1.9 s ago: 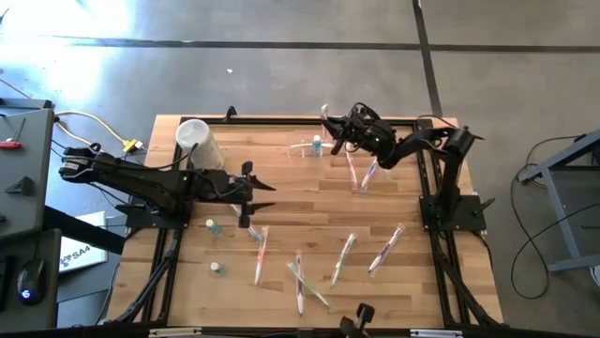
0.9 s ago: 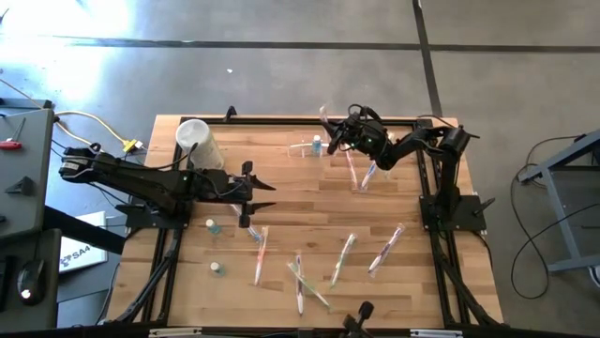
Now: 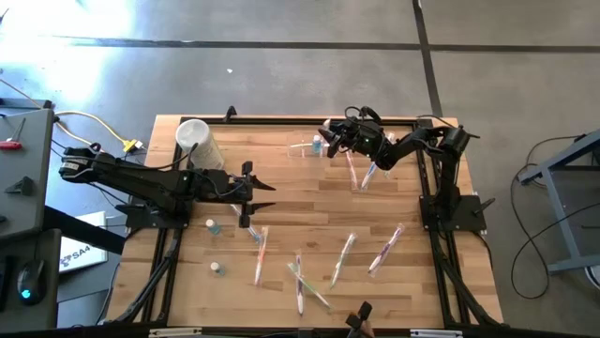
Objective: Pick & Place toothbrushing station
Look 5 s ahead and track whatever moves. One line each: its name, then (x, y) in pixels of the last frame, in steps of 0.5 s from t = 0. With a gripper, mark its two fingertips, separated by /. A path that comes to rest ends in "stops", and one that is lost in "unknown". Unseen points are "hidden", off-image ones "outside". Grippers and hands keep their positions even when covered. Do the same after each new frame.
wrapped pale pink toothbrush: (327, 132) (335, 140) (339, 144) stops
wrapped light blue toothbrush: (246, 223) (246, 223) (246, 223) (246, 223) (246, 223) (246, 223) (247, 222) hidden hidden hidden (300, 233)
robot's left gripper: (276, 190)/(276, 203) (276, 190)/(276, 203) (273, 195)/(272, 207) (265, 202)/(263, 214) (253, 206)/(250, 217) (246, 205)/(243, 215) (246, 211)/(243, 221) (243, 215)/(241, 222) (248, 207)/(248, 207) (276, 213)/(275, 213) (306, 236)/(306, 235)
robot's right gripper: (319, 130)/(323, 125) (320, 125)/(327, 117) (330, 119)/(336, 110) (340, 158)/(338, 143) (347, 202)/(338, 187) (349, 216)/(339, 201) (345, 218)/(336, 203) (340, 220)/(332, 205) (333, 214)/(328, 199) (326, 194)/(327, 181) (325, 209)/(323, 198)

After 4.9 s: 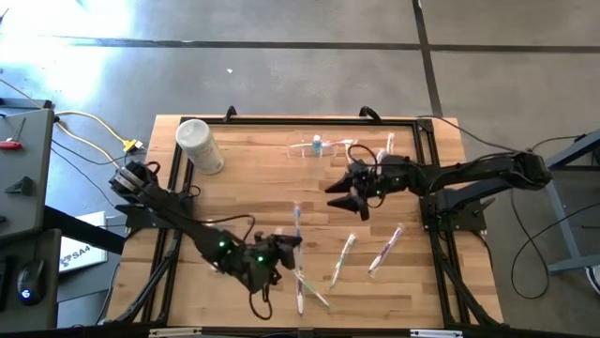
wrapped light blue toothbrush: (299, 234) (306, 229) (307, 226) (308, 223) (308, 223) (308, 223) (312, 209) stops
robot's left gripper: (303, 238)/(302, 238) (309, 230)/(309, 229) (310, 230)/(310, 230) (312, 225)/(311, 225) (311, 224)/(310, 224) (313, 227)/(309, 227) (308, 221)/(303, 225) (299, 204)/(298, 217) (313, 201)/(310, 214) (313, 201)/(311, 214) (319, 200)/(317, 213)
robot's right gripper: (326, 204)/(324, 193) (315, 219)/(312, 205) (307, 218)/(304, 205) (302, 223)/(298, 212) (301, 219)/(301, 218) (301, 219)/(301, 218) (306, 202)/(306, 202) stops

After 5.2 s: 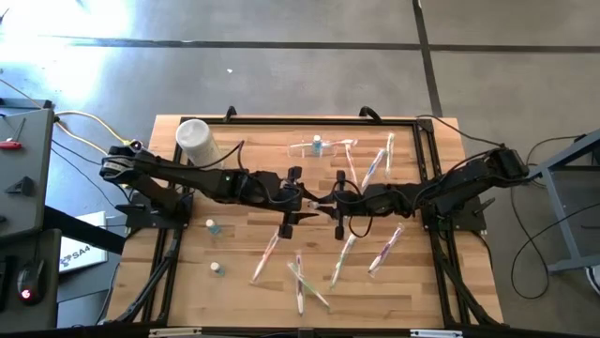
wrapped light blue toothbrush: (314, 206) (314, 206) (314, 207) (305, 183) (297, 159) (288, 135) (292, 127) (293, 128) (291, 132) (290, 136) (290, 137)
robot's left gripper: (322, 199)/(320, 212) (323, 199)/(322, 208) (322, 203)/(322, 204) (321, 201)/(320, 202) (308, 181)/(309, 182) (294, 127)/(295, 128) (297, 116)/(297, 117) (292, 113)/(293, 113) (296, 120)/(296, 120) stops
robot's right gripper: (308, 205)/(308, 204) (308, 205)/(308, 205) (308, 207)/(308, 204) (311, 207)/(314, 190) (327, 215)/(329, 194) (330, 216)/(333, 197) stops

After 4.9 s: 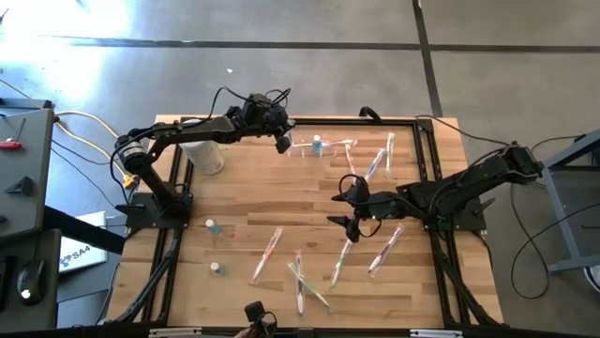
robot's left gripper: (294, 124)/(294, 125) (293, 125)/(294, 126) (292, 124)/(294, 128) (294, 119)/(297, 125) (297, 123)/(300, 130) (296, 131)/(298, 138) (298, 113)/(301, 121) (294, 116)/(298, 124) (290, 145)/(293, 154) (289, 159)/(290, 168) (288, 175)/(288, 184)
robot's right gripper: (327, 217)/(331, 200) (327, 217)/(331, 200) (327, 217)/(331, 200) (328, 218)/(332, 200) (337, 225)/(341, 208) (369, 190)/(385, 182) (383, 163)/(400, 159) (387, 155)/(403, 153) (384, 147)/(399, 146) (383, 154)/(394, 154) (389, 157)/(390, 157)

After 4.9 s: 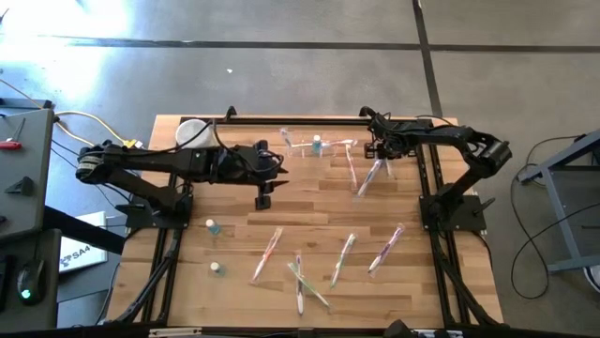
wrapped white toothbrush: (387, 156) (390, 155) (393, 154) (377, 173) (345, 195) (339, 197) (333, 198) (329, 199) stops
robot's left gripper: (288, 173)/(288, 181) (289, 181)/(288, 190) (289, 183)/(289, 192) (309, 189)/(308, 205) (327, 190)/(322, 217) (331, 188)/(326, 217) (332, 187)/(327, 216) (332, 188)/(327, 217) (333, 184)/(329, 213) (338, 191)/(336, 209) (337, 200)/(337, 201)
robot's right gripper: (387, 156)/(390, 156) (391, 158)/(392, 158) (392, 155)/(392, 155) (371, 181)/(371, 181) (345, 200)/(345, 200) (332, 205)/(332, 205) (328, 201)/(328, 201) stops

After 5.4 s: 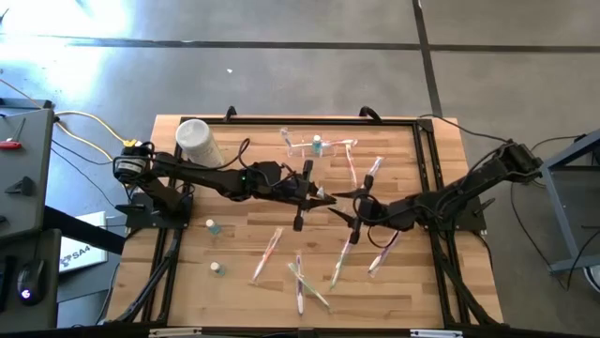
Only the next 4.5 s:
wrapped white toothbrush: (325, 198) (311, 176) (297, 136) (294, 123) (296, 127) (296, 127) (296, 128) (295, 134) (294, 140) (292, 143)
robot's left gripper: (336, 201)/(336, 202) (319, 172)/(319, 173) (301, 119)/(301, 119) (301, 120)/(301, 120) (302, 123)/(302, 124) (301, 124)/(302, 125) (301, 124)/(302, 125) (301, 120)/(304, 124) (301, 107)/(304, 113) (298, 118)/(300, 125)
robot's right gripper: (328, 209)/(331, 196) (346, 210)/(360, 188) (350, 215)/(363, 195) (343, 214)/(356, 198) (341, 214)/(353, 198) (341, 215)/(353, 199) (341, 215)/(353, 199) (341, 215)/(353, 199) (342, 213)/(354, 196) (351, 241)/(356, 222)

